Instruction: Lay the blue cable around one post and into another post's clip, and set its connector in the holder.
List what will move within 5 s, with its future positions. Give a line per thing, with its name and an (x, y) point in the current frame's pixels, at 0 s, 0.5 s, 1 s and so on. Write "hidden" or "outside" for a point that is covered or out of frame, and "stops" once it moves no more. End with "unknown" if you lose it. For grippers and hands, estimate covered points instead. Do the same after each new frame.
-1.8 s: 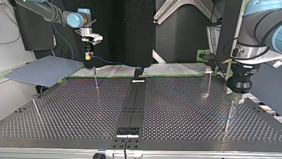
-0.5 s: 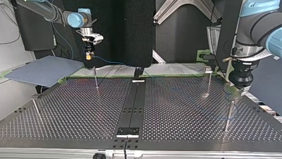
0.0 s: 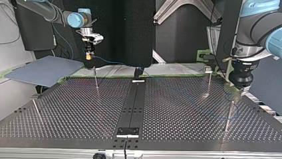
robot's left gripper: (238, 89) (236, 92) (220, 92) (191, 80) (176, 71) (164, 78) (154, 66) (141, 43) (132, 39) (130, 47) (130, 49)

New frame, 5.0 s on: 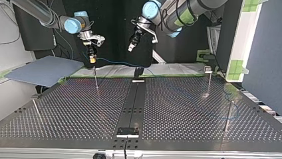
robot's left gripper: (130, 49) (127, 47) (124, 48) (119, 53) (118, 52) (117, 59) (118, 61) (120, 65) (121, 66) (119, 64) (116, 61)

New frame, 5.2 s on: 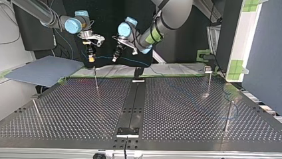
blue cable: (182, 91) (180, 91) (178, 91) (177, 91) (177, 91) (177, 91) (176, 91) (174, 91) (172, 92) (170, 93) (169, 93)
robot's left gripper: (114, 61) (111, 58) (104, 62) (103, 63) (105, 64) (106, 65) (108, 68) (108, 70) (108, 73) (109, 77) (111, 80)
robot's right gripper: (92, 58) (88, 58) (84, 60) (79, 61) (81, 61) (83, 63) (79, 65) (77, 67) (75, 68) (72, 70) (72, 70)

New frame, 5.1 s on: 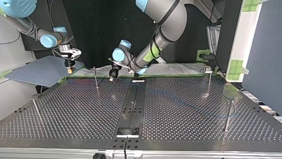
robot's left gripper: (111, 80) (111, 80) (111, 75) (105, 70) (100, 63) (99, 61) (101, 61) (106, 62) (107, 63) (108, 63) (105, 63)

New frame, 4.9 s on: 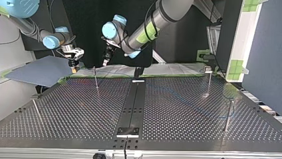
blue cable: (170, 91) (170, 91) (170, 91) (170, 91) (170, 91) (170, 91) (170, 91) (168, 91) (167, 91) (163, 92) (158, 92)
robot's left gripper: (105, 63) (107, 67) (112, 72) (114, 71) (121, 65) (130, 57) (138, 48) (146, 37) (153, 26) (156, 22) (155, 22)
robot's right gripper: (76, 69) (77, 70) (77, 70) (79, 70) (79, 70) (80, 70) (80, 70) (76, 71) (74, 78) (72, 84) (60, 89)

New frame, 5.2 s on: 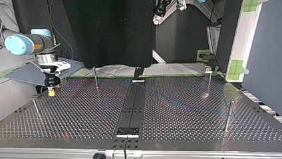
blue cable: (156, 92) (154, 92) (152, 91) (151, 91) (150, 90) stops
robot's right gripper: (54, 91) (49, 91) (44, 88) (35, 90) (38, 88) (36, 92) stops

